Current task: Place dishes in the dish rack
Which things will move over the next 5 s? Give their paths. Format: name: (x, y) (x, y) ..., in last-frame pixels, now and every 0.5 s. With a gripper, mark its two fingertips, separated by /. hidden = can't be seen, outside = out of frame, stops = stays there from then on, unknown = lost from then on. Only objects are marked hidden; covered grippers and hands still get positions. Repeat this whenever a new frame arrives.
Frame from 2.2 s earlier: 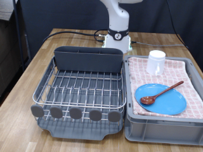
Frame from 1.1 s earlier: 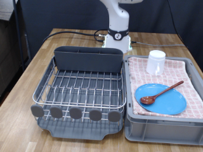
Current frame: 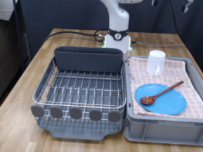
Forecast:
brown wooden spoon: (160, 94) (160, 94) (160, 94) (160, 94) (160, 94) (160, 94) (160, 94) (160, 94) (160, 94) (162, 96) (165, 91)
gripper: (156, 6)/(180, 12) (165, 30)/(189, 36) (173, 52)/(197, 59) (171, 54)/(193, 62) (168, 62)/(189, 70) (162, 73)/(183, 81) (161, 80)/(182, 88) (161, 86)/(181, 95) (161, 88)/(179, 97) (167, 92)/(172, 94) (169, 91)/(172, 92)

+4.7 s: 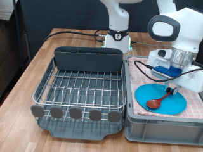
brown wooden spoon: (163, 97) (165, 87) (160, 71) (153, 63) (140, 53) (129, 44) (122, 40) (114, 37) (111, 40) (107, 42) (101, 45)
gripper: (168, 93)/(170, 94) (171, 84)/(173, 85) (169, 67)/(171, 68) (163, 59)/(165, 60) (148, 51)/(149, 52) (136, 42)/(137, 43) (128, 40)/(129, 41) (120, 36)/(120, 37) (117, 38)/(118, 39) (112, 39)/(112, 40) (104, 43)/(104, 44)

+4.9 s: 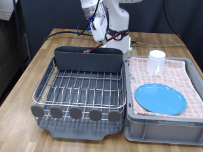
brown wooden spoon: (101, 45) (99, 47) (98, 48) stops
gripper: (106, 42)/(106, 43) (99, 44)/(98, 46) (101, 38)/(100, 45) (113, 27)/(116, 34) (124, 26)/(136, 33) (128, 29)/(142, 36) (137, 36)/(153, 44) (147, 42)/(166, 50) (146, 60)/(164, 64) (143, 65)/(161, 68) (142, 71)/(161, 73)

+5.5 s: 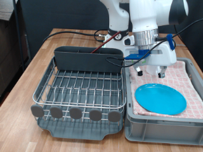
blue plate: (160, 99) (160, 99) (160, 99) (161, 99) (163, 100) (168, 101) (170, 100) (169, 100) (167, 98) (161, 94) (155, 86)
gripper: (142, 76)/(160, 77) (141, 79)/(159, 82) (141, 83)/(159, 85) (142, 85)/(160, 88) (143, 87)/(161, 89) (148, 88)/(156, 89) (150, 88)/(152, 88) (148, 88)/(149, 88) (146, 84)/(147, 84) (142, 78)/(143, 78) (138, 69)/(139, 69)

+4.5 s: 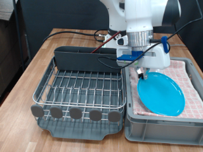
blue plate: (161, 94) (155, 86) (151, 74) (145, 65) (134, 58) (100, 50) (87, 47) (74, 48) (62, 48) (61, 56) (60, 64)
gripper: (142, 78)/(143, 78) (138, 69)/(139, 69) (136, 56)/(136, 57) (130, 46)/(131, 46) (121, 39)/(121, 39) (89, 30)/(90, 31) (76, 28)/(76, 28) (60, 21)/(60, 21) (52, 28)/(53, 28) (54, 38)/(54, 39) (53, 47)/(54, 48)

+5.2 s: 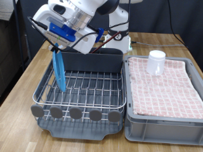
blue plate: (59, 67) (60, 73) (62, 76) (62, 79) (61, 80) stops
gripper: (52, 51)/(53, 52) (51, 58)/(52, 59) (55, 62)/(55, 62) (56, 62)/(56, 63) (50, 58)/(66, 64) (48, 48)/(72, 52) (52, 34)/(77, 37) (69, 37)/(94, 39) (98, 40)/(123, 42) (107, 39)/(131, 41) (125, 29)/(149, 29)

